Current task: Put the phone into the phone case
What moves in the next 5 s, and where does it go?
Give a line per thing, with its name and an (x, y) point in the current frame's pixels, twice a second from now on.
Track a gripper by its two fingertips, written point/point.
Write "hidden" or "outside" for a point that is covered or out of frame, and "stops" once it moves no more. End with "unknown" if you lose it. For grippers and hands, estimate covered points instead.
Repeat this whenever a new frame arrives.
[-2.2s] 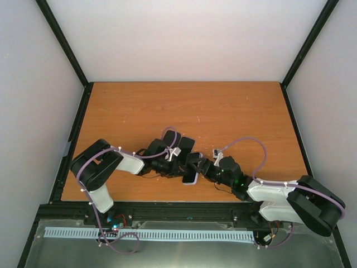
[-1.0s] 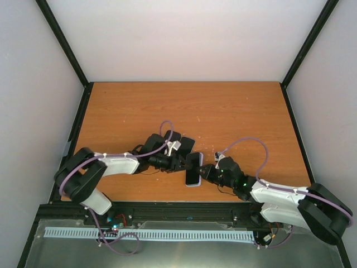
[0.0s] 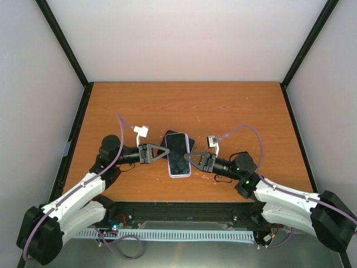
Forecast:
black-screened phone: (177, 155) (176, 155) (175, 154) (175, 155) (175, 156) (175, 158) (174, 160) (174, 161) (174, 162) stops
lavender phone case: (178, 156) (177, 156) (176, 156) (175, 156) (175, 157) (175, 159) (174, 160) (174, 161) (174, 163) stops
robot's right gripper: (184, 156)/(184, 156) (183, 156)/(182, 156) (182, 156)/(182, 156) (180, 156)/(180, 157) (179, 157)/(179, 157) (179, 158)/(179, 158) (179, 161)/(179, 161) (181, 160)/(182, 158) (180, 152)/(181, 151) (178, 152)/(179, 152) (178, 154)/(180, 153)

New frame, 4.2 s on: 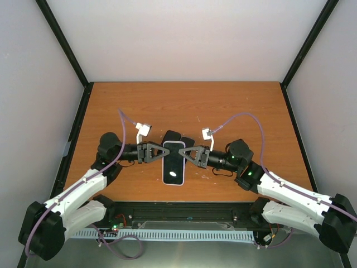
black-screened phone: (173, 163) (173, 164) (173, 165) (174, 164) (176, 160) (179, 155) (181, 152) (182, 150) (182, 150) (192, 154) (202, 159)
lavender phone case: (173, 163) (173, 164) (173, 165) (174, 164) (176, 160) (179, 155) (181, 152) (182, 150) (182, 150) (192, 154) (202, 159)
robot's left gripper: (170, 150)/(169, 151) (170, 151)/(169, 151) (171, 151)/(171, 151) (172, 150)/(172, 151) (172, 146)/(172, 147) (171, 146)/(173, 145) (168, 159)/(170, 157) (170, 159)/(170, 159) (169, 158)/(170, 157) (159, 147)/(170, 145) (154, 146)/(167, 143)
robot's right gripper: (179, 151)/(180, 151) (179, 153)/(179, 153) (179, 153)/(180, 152) (182, 150)/(182, 150) (179, 154)/(180, 154) (183, 152)/(184, 152) (189, 144)/(189, 145) (189, 144)/(190, 145) (188, 144)/(189, 145) (204, 148)/(205, 149) (207, 155)/(209, 155)

